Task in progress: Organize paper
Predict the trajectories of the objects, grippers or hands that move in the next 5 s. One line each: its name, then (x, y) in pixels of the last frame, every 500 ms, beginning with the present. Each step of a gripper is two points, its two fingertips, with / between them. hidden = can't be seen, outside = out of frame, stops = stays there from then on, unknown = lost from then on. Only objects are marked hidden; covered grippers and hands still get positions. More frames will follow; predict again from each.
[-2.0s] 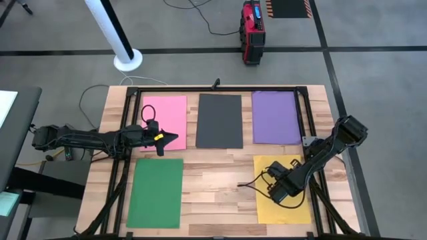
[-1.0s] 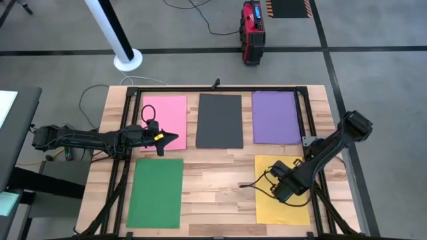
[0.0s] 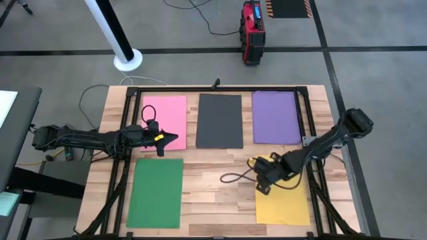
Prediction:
left gripper: (178, 135)/(178, 137) (178, 136)/(178, 137) (178, 134)/(178, 136) (177, 129)/(177, 130) (175, 126)/(176, 127) (173, 124)/(173, 125) (167, 120)/(167, 121) stops
right gripper: (258, 170)/(274, 164) (242, 151)/(253, 150) (215, 145)/(223, 144) (194, 139)/(200, 139) (188, 137)/(194, 137) (186, 138)/(192, 138) (186, 138)/(191, 138) (187, 140)/(191, 140) (186, 141)/(191, 141) (186, 138)/(191, 138) (187, 137)/(191, 137)

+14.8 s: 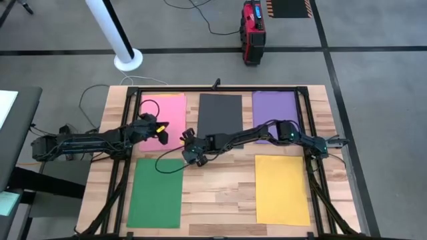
pink paper sheet: (163, 123) (163, 123) (163, 123) (163, 123) (163, 123) (164, 124) (172, 135) (173, 137) (173, 137) (173, 137) (176, 142)
right gripper: (184, 144)/(188, 140) (187, 149)/(191, 145) (185, 147)/(189, 143) (184, 146)/(188, 142) (184, 145)/(187, 142) (185, 145)/(186, 144) (186, 155)/(188, 154) (189, 163)/(194, 160) (187, 165)/(192, 161) (186, 164)/(189, 161) (186, 163)/(188, 161)

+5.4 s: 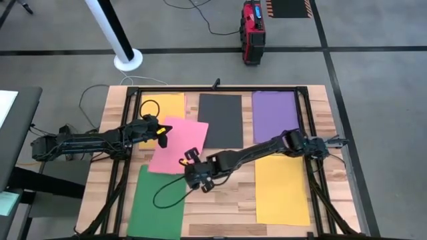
pink paper sheet: (179, 146) (196, 162) (212, 177) (221, 182) (225, 184) (225, 184) (225, 184) (225, 184) (223, 185) (222, 187) (221, 189)
left gripper: (172, 127)/(173, 128) (172, 127)/(173, 128) (172, 127)/(173, 128) (172, 127)/(172, 128) (171, 128)/(172, 129) (171, 128)/(172, 129) (171, 129)/(171, 130) (171, 129)/(171, 131) (171, 130)/(171, 131) (173, 132)/(173, 134) (177, 138)/(177, 139)
right gripper: (186, 163)/(187, 161) (199, 180)/(201, 179) (216, 199)/(217, 198) (220, 205)/(223, 203) (222, 207)/(228, 204) (219, 202)/(232, 198) (216, 192)/(232, 187) (213, 188)/(230, 184) (212, 188)/(228, 184) stops

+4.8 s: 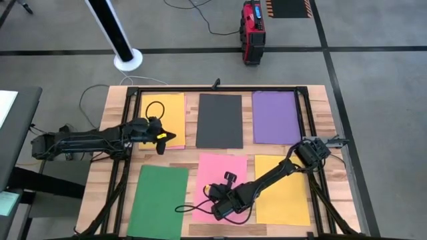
left gripper: (175, 135)/(176, 136) (179, 143)/(179, 145) (178, 151)/(177, 153) (175, 157)/(174, 159) (170, 165)/(169, 167) (168, 168)/(168, 169) (167, 169)/(167, 170) (165, 175)/(163, 177) (163, 181)/(161, 184) (163, 175)/(160, 180) (163, 171)/(159, 176)
right gripper: (209, 191)/(226, 187) (210, 190)/(226, 187) (227, 171)/(238, 168) (232, 163)/(242, 161) (230, 157)/(238, 155) (227, 149)/(234, 148) (226, 143)/(233, 143) (227, 146)/(234, 146) (229, 147)/(236, 148) stops

